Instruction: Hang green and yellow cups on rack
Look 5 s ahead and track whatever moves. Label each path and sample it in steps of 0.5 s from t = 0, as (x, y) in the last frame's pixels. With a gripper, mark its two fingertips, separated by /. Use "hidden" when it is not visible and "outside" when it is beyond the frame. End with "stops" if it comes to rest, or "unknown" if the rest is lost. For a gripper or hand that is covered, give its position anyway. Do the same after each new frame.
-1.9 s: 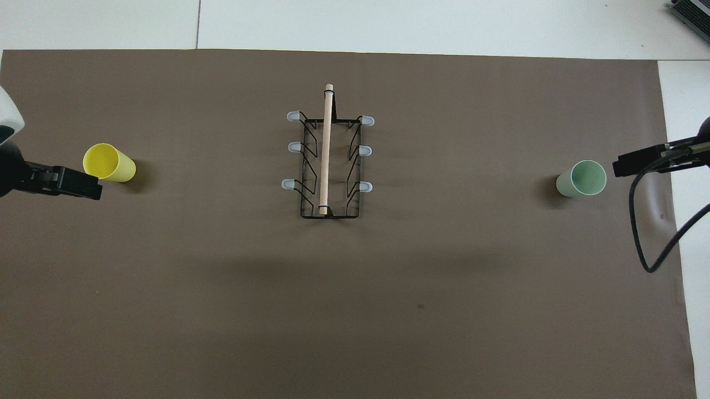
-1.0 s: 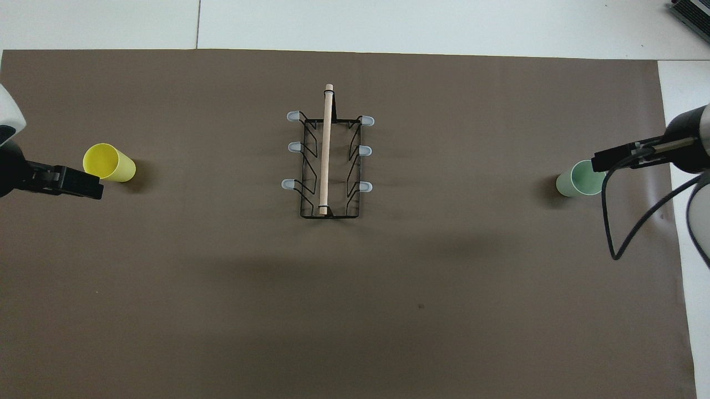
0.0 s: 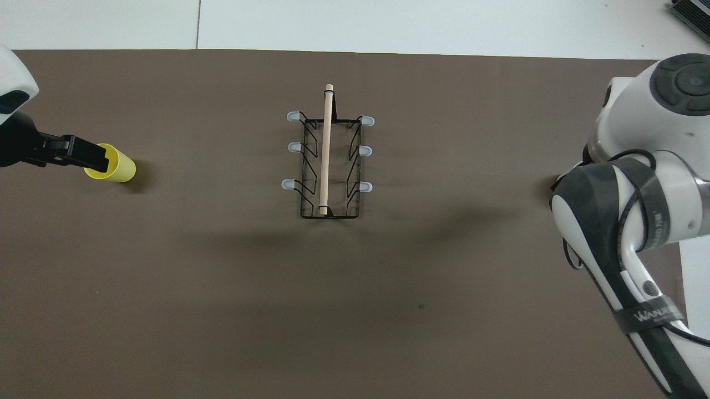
yellow cup: (110, 163) (110, 163) (110, 163) (110, 163) (110, 163) (110, 163) (110, 163) (110, 163) (111, 161) (110, 155) (103, 137)
robot's left gripper: (102, 160)/(44, 156) (91, 127)/(41, 138) (89, 116)/(51, 146) (92, 113)/(67, 149) (82, 120)/(72, 158) (89, 146)/(88, 183) (98, 162)/(107, 198) (100, 154)/(116, 187) (110, 148)/(126, 180) (122, 148)/(135, 174) (108, 124)/(122, 147)
robot's right gripper: (611, 162)/(568, 190) (611, 157)/(581, 197) (611, 150)/(607, 197) (578, 153)/(584, 197) (549, 156)/(562, 195) (543, 160)/(557, 196) (549, 161)/(566, 196) (563, 168)/(578, 203) (569, 163)/(585, 198) (576, 163)/(590, 195) (579, 166)/(589, 189)

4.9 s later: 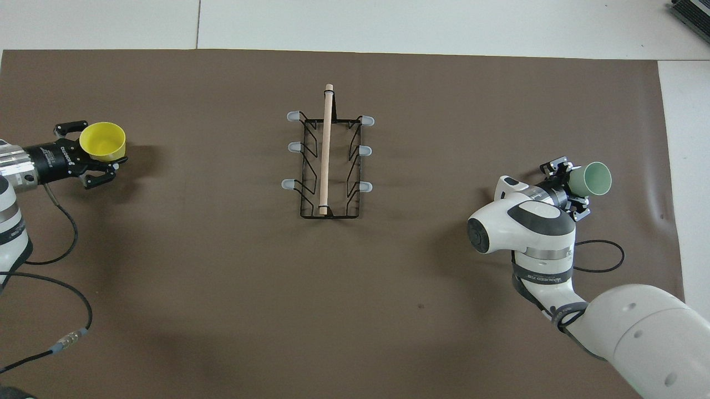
yellow cup: (103, 142) (101, 114) (71, 88) (78, 86) (98, 111) (125, 132) (183, 138) (236, 147) (253, 156) (260, 161) (258, 148)
green cup: (589, 180) (587, 179) (592, 182) hidden hidden (519, 174) (507, 154) (491, 148) (417, 171) (390, 182) (384, 183)
robot's left gripper: (114, 134)/(126, 157) (97, 96)/(112, 122) (65, 66)/(75, 97) (84, 68)/(76, 97) (108, 88)/(90, 107) (151, 104)/(134, 115) (203, 117)/(190, 123) (255, 123)/(239, 127) (265, 128)/(247, 131) (272, 135)/(250, 140) (269, 115)/(247, 122)
robot's right gripper: (580, 167)/(590, 189) (576, 168)/(584, 191) (581, 170)/(582, 195) (563, 174)/(559, 200) (530, 174)/(523, 200) (507, 165)/(497, 191) (494, 139)/(483, 166) (486, 126)/(471, 154) (413, 145)/(394, 169) (386, 159)/(366, 182) (376, 162)/(356, 183)

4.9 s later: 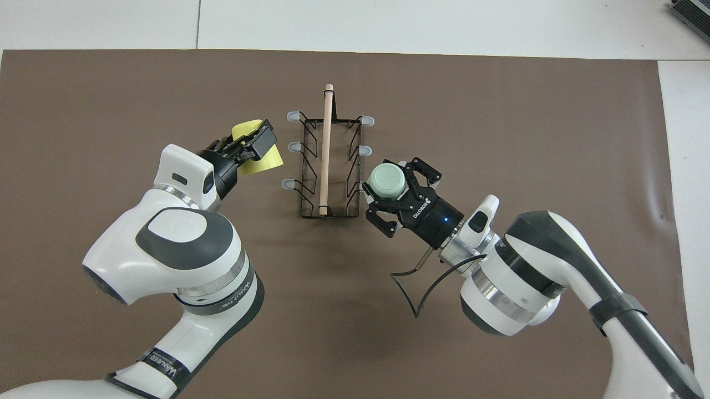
yellow cup: (257, 147) (263, 149) (269, 150) (278, 160) (289, 177) (293, 183) (298, 187) stops
green cup: (386, 183) (374, 185) (363, 187) stops
robot's left gripper: (268, 117)/(246, 124) (275, 115)/(253, 122) (283, 123)/(259, 130) (288, 137)/(264, 145) (293, 147)/(271, 158) (292, 154)/(270, 166) (286, 160)/(275, 166) (287, 156)/(270, 164) (267, 120)/(239, 138) (251, 105)/(223, 122) (245, 103)/(213, 118)
robot's right gripper: (380, 161)/(360, 182) (366, 164)/(346, 186) (353, 167)/(335, 188) (350, 168)/(333, 188) (352, 168)/(333, 191) (359, 168)/(333, 199) (362, 173)/(336, 204) (370, 183)/(344, 211) (380, 189)/(354, 216) (390, 191)/(363, 217) (409, 192)/(380, 219)

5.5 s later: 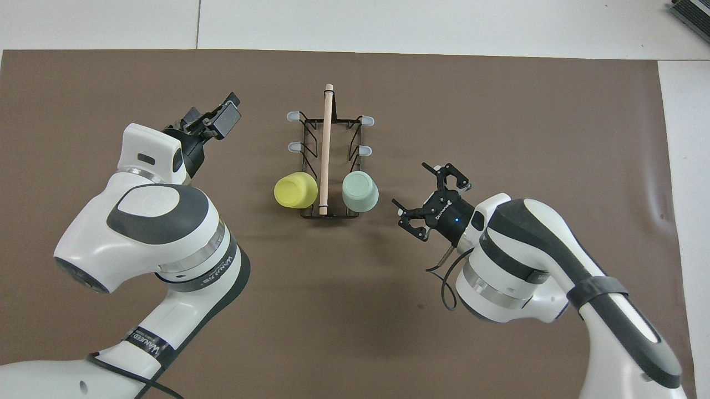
robot's left gripper: (231, 95)/(196, 109) (213, 83)/(175, 92) (184, 72)/(139, 73) (170, 76)/(124, 67) (173, 91)/(131, 77) (179, 112)/(138, 98) (167, 146)/(120, 133) (154, 171)/(103, 161) (113, 174)/(56, 164) (109, 170)/(50, 162) (119, 186)/(61, 180)
robot's right gripper: (423, 167)/(395, 200) (453, 141)/(431, 179) (487, 128)/(476, 168) (545, 134)/(546, 177) (560, 152)/(559, 199) (576, 171)/(566, 213) (587, 186)/(560, 211) (637, 205)/(598, 223) (667, 208)/(619, 223) (685, 188)/(630, 195) (667, 174)/(609, 180)

